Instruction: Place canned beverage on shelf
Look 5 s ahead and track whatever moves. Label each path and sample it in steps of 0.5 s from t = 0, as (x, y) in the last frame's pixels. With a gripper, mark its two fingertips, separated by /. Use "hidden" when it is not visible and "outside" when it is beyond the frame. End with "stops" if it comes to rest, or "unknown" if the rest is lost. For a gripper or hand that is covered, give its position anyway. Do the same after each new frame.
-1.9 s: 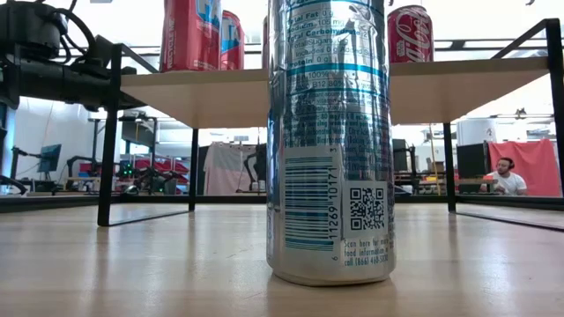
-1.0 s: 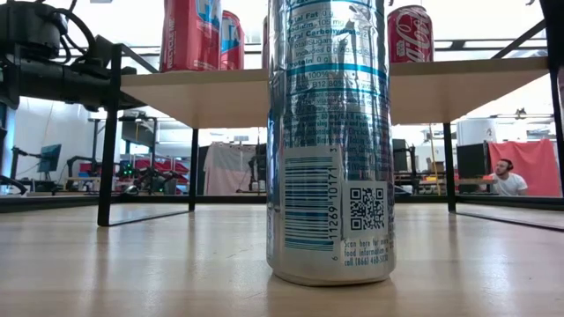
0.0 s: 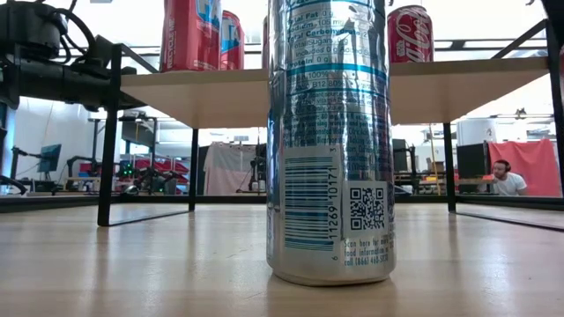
red Coca-Cola can: (562, 139) (562, 138) (562, 138) (562, 138) (562, 136) (562, 134) (562, 130) stops
robot's right gripper: outside outside outside outside outside (561, 84)/outside (552, 27)/outside outside outside outside outside

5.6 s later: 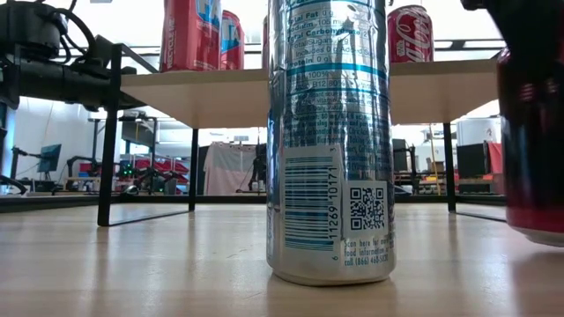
red Coca-Cola can: (562, 122) (562, 124) (562, 126) (562, 127) (562, 126) (546, 132) (525, 136) (515, 136) (512, 134) (507, 133) (502, 131)
robot's right gripper: (562, 74)/outside (530, 85)/outside (513, 56)/outside (513, 57)/outside (547, 60)/outside (499, 102)/outside (485, 96)/(560, 138) (476, 92)/(540, 135) (477, 97)/(529, 129) (469, 80)/(511, 114) (473, 84)/(510, 113)

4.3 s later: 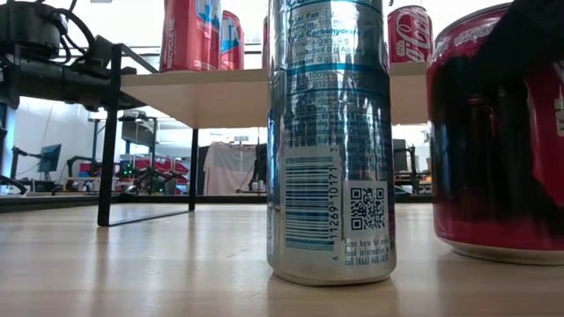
red Coca-Cola can: (509, 133) (504, 132) (501, 104) (502, 63) hidden hidden hidden hidden hidden hidden hidden
robot's right gripper: (475, 90)/(521, 122) (471, 83)/(512, 115) (480, 83)/(511, 109) outside outside outside outside outside outside outside outside/(349, 5)

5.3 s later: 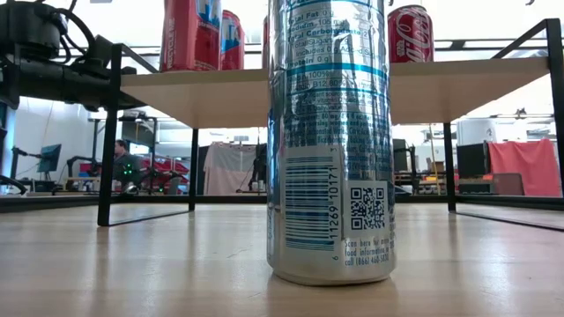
robot's right gripper: outside/(347, 14) outside/(352, 8) outside outside outside outside outside/(397, 31) outside/(350, 14) outside/(335, 19) outside/(342, 24) (279, 7)/(339, 38)

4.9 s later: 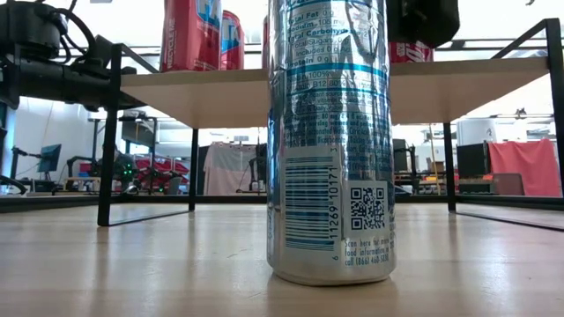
robot's right gripper: (281, 2)/(341, 35) (287, 12)/(346, 40) (286, 27)/(342, 47) (288, 32)/(337, 46) (295, 26)/(335, 40) (303, 29)/(344, 41) (312, 30)/(354, 43) (320, 28)/(364, 42) (334, 27)/(378, 42) (360, 25)/(401, 38) (382, 19)/(419, 31)

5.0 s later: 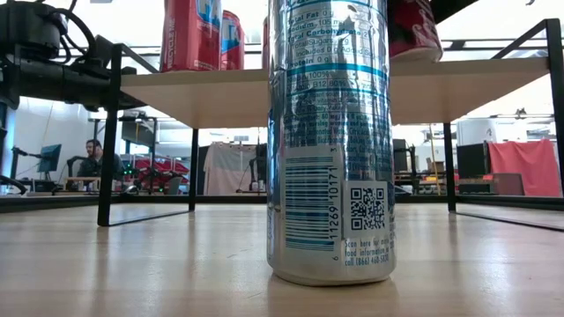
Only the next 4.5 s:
red Coca-Cola can: (398, 6) (416, 6) (428, 4) (437, 4) (443, 3) (447, 1) stops
robot's right gripper: (382, 19)/(419, 31) (404, 29)/(441, 41) (417, 24)/(452, 37) (435, 22)/(463, 32) (453, 22)/(473, 30) (452, 12)/(476, 26) outside/(457, 12) outside/(449, 15) outside/(447, 14) outside/(450, 15)

